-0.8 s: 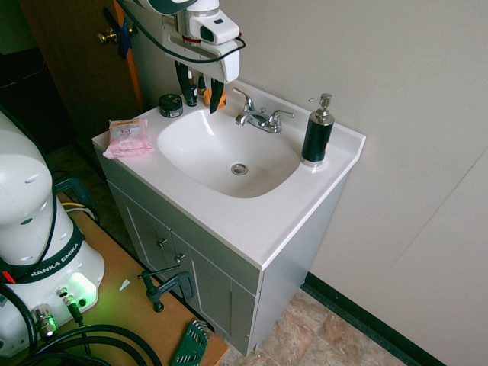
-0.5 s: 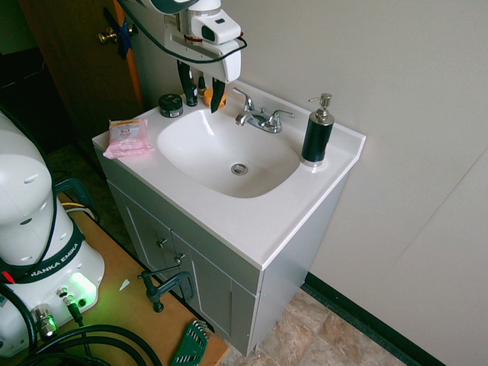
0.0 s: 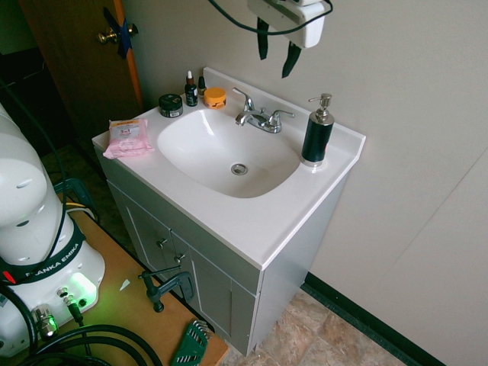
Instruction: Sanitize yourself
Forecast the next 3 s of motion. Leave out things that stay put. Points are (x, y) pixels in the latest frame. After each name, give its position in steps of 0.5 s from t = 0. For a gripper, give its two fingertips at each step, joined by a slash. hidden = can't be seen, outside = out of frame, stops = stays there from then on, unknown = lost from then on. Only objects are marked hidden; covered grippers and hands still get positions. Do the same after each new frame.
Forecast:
gripper: (280, 76)/(260, 59) (327, 83)/(309, 63) (329, 85)/(318, 72) (329, 85)/(324, 80) (327, 91)/(327, 91) (328, 95)/(328, 95) (328, 91)/(328, 91)

